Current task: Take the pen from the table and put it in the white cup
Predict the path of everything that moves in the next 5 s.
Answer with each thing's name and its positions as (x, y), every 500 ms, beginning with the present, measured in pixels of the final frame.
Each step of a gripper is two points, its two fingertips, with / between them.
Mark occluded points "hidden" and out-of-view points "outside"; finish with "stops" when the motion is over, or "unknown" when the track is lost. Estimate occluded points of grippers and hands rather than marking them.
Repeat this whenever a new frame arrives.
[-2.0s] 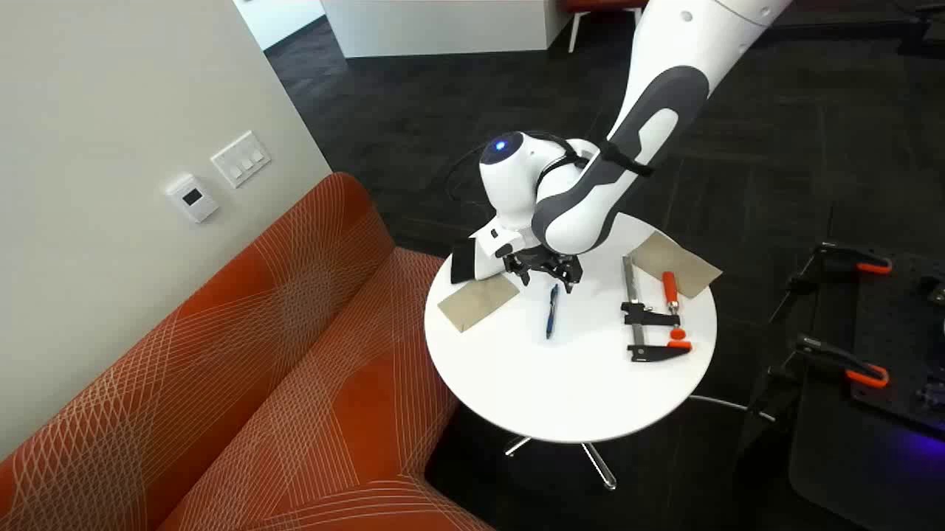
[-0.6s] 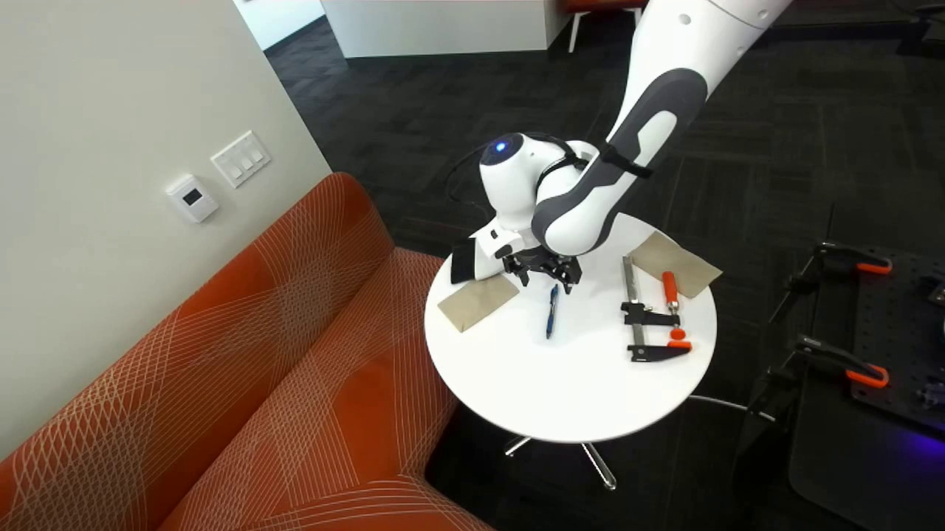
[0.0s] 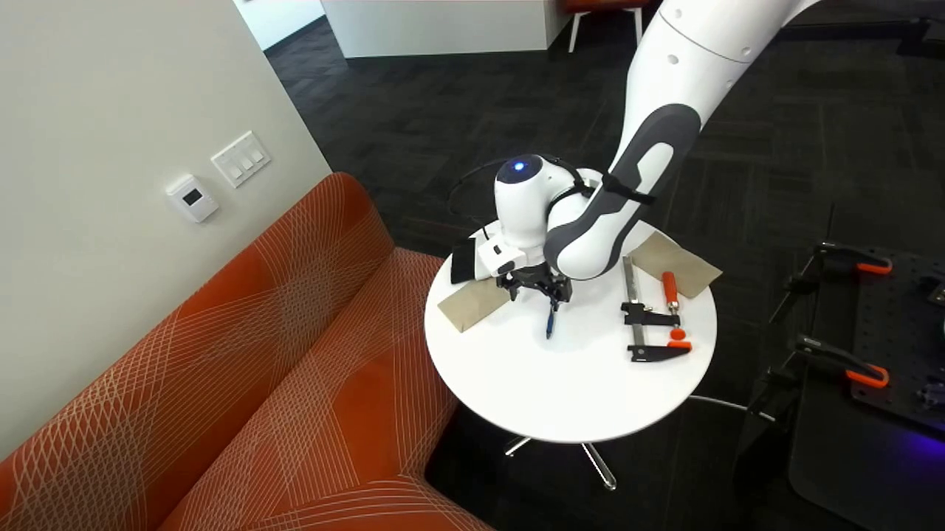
blue pen: (552, 311) (548, 311) (543, 311) (536, 307) (534, 289) (539, 261) (536, 232) (548, 199) (601, 178) (608, 187) (614, 195)
gripper: (516, 298)/(556, 307) (521, 311)/(561, 320) (525, 316)/(545, 321) (530, 317)/(536, 318) (528, 298)/(534, 300) (534, 271)/(540, 274) (523, 236)/(527, 242) (532, 196)/(535, 201) (582, 176)/(584, 182) (594, 198)/(595, 203) (593, 195)/(594, 200)

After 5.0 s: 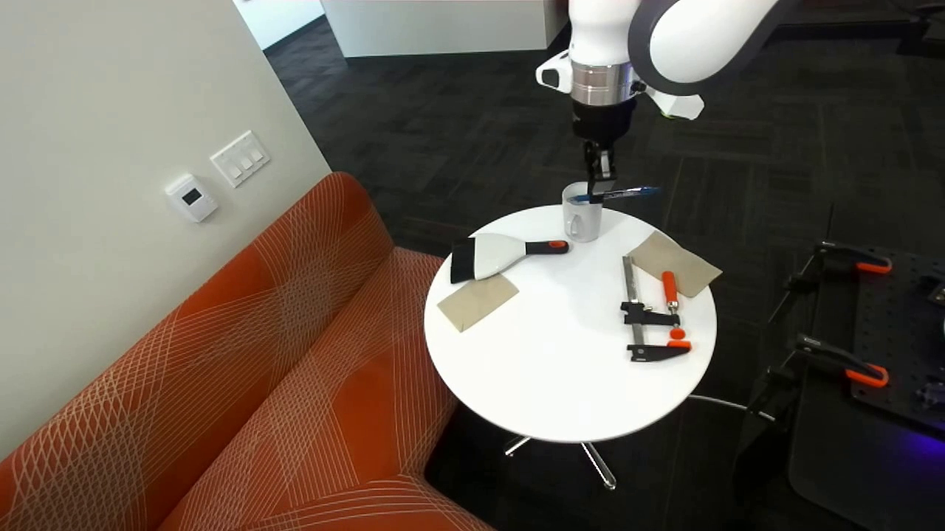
blue pen: (614, 195) (604, 174) (594, 153) (576, 167) hidden hidden hidden hidden hidden hidden hidden
gripper: (593, 195)/(594, 200) (580, 167)/(579, 172) (580, 145)/(576, 150) (565, 153)/(560, 158) (565, 138)/(559, 142) (580, 133)/(574, 136) (583, 139)/(576, 142) (584, 135)/(578, 136) (583, 141)/(577, 142) (579, 156)/(573, 157) (581, 180)/(575, 181)

